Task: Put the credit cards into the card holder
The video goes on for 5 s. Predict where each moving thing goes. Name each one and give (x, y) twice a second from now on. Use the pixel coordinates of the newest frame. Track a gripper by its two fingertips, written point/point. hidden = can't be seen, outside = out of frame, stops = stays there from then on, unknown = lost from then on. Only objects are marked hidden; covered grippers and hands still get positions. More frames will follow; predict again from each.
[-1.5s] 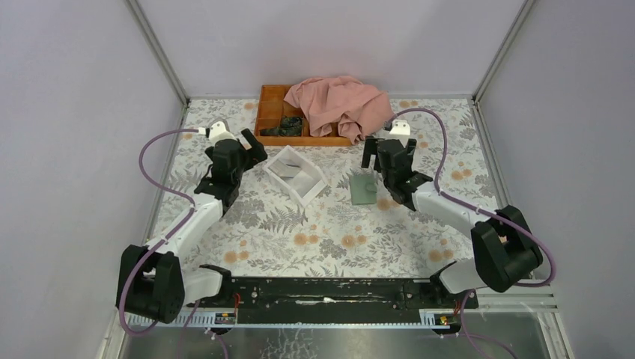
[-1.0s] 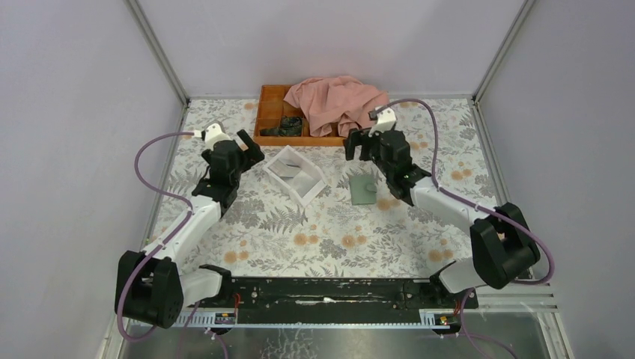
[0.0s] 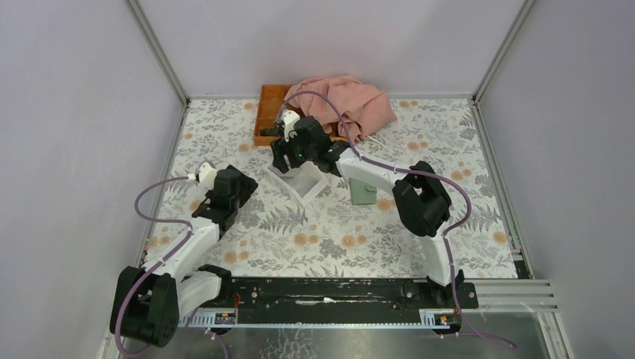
white credit card: (289, 171) (289, 171) (289, 171) (289, 171) (289, 171) (289, 171) (289, 170) (289, 170) (292, 169) (306, 168) (325, 177)
robot's left gripper: (241, 194)/(253, 179) (248, 199)/(259, 185) (257, 200)/(268, 186) (261, 198)/(272, 184) (265, 193)/(275, 179) (265, 192)/(276, 178) (265, 192)/(276, 178) (265, 192)/(276, 178) (264, 193)/(274, 178) (256, 185)/(269, 170) (282, 173)/(294, 167)
robot's right gripper: (274, 164)/(289, 153) (271, 167)/(285, 157) (276, 162)/(290, 153) (275, 165)/(287, 157) (276, 165)/(286, 159) (277, 164)/(285, 160) (278, 164)/(285, 160) (277, 161)/(281, 159) (283, 155)/(283, 155) (295, 147)/(295, 147) (319, 156)/(319, 156)

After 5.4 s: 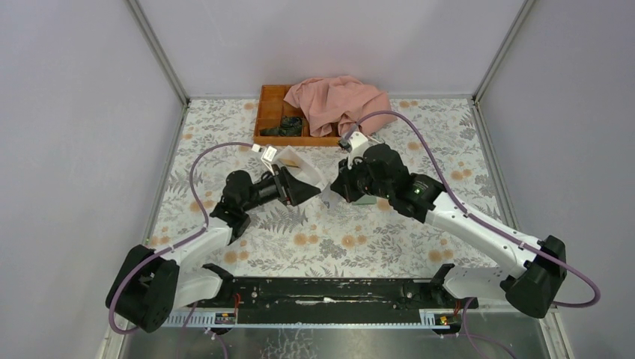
white credit card: (330, 198) (335, 204) (332, 210) (331, 213) (331, 210) (327, 200) (327, 188) (331, 188) (331, 187) (334, 183) (341, 177)
robot's left gripper: (313, 186)/(321, 189) (325, 194)/(329, 199) (336, 198)/(338, 202) (340, 202)/(340, 202) (340, 200)/(340, 200) (334, 184)/(334, 184) (330, 171)/(330, 171) (333, 173)/(333, 173) (335, 172)/(335, 172) (337, 172)/(337, 172) (327, 168)/(331, 165)
robot's right gripper: (331, 187)/(331, 187) (338, 192)/(338, 192) (332, 192)/(332, 192) (334, 194)/(334, 194) (333, 192)/(337, 190) (345, 175)/(357, 171) (352, 184)/(364, 183) (342, 182)/(351, 182) (335, 184)/(343, 184) (333, 184)/(333, 184) (339, 185)/(339, 185)

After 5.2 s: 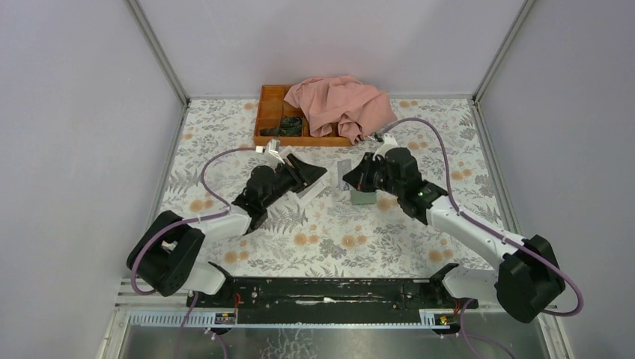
white credit card: (343, 175) (353, 184) hidden hidden hidden hidden hidden hidden hidden hidden hidden
robot's left gripper: (319, 172)/(325, 168) (326, 185)/(333, 182) (333, 188)/(341, 187) (336, 192)/(344, 190) (336, 193)/(344, 192) (337, 193)/(344, 193) (337, 195)/(345, 194) (339, 194)/(347, 194) stops
robot's right gripper: (344, 177)/(344, 177) (359, 188)/(359, 188) (363, 187)/(363, 187) (367, 188)/(367, 188) (372, 186)/(372, 186) (377, 184)/(377, 184) (381, 188)/(381, 188) stops

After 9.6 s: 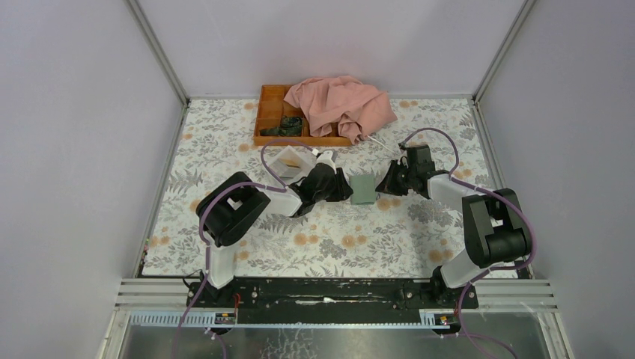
green card holder: (363, 189) (363, 189) (363, 189) (363, 189) (362, 189) (360, 190) (358, 190) (355, 191) (352, 191) stops
robot's right gripper: (377, 189)/(377, 189) (377, 189)/(377, 189) (377, 189)/(377, 189) (377, 188)/(377, 188) (376, 188)/(376, 188) (373, 189)/(373, 189) (372, 189)/(372, 189) (368, 188)/(368, 188) (364, 189)/(364, 189) (359, 189)/(359, 189) (346, 191)/(346, 191)

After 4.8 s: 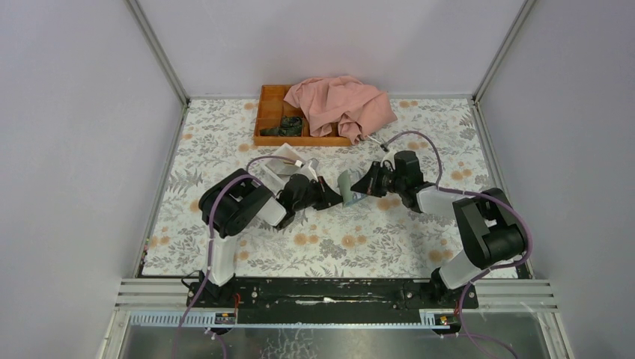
green card holder: (350, 188) (349, 187) (348, 185) (344, 187) (338, 190) stops
robot's left gripper: (341, 196)/(341, 196) (344, 194)/(344, 194) (339, 192)/(342, 191) (329, 196)/(334, 195) (312, 205)/(318, 204) (296, 215)/(303, 214) (302, 203)/(309, 202) (311, 195)/(319, 194) (315, 199)/(327, 198) (318, 202)/(330, 202) (323, 202)/(329, 202)
robot's right gripper: (352, 188)/(352, 188) (346, 191)/(346, 191) (345, 184)/(345, 184) (340, 189)/(340, 189) (336, 193)/(336, 193) (336, 195)/(336, 195) (338, 199)/(338, 199) stops

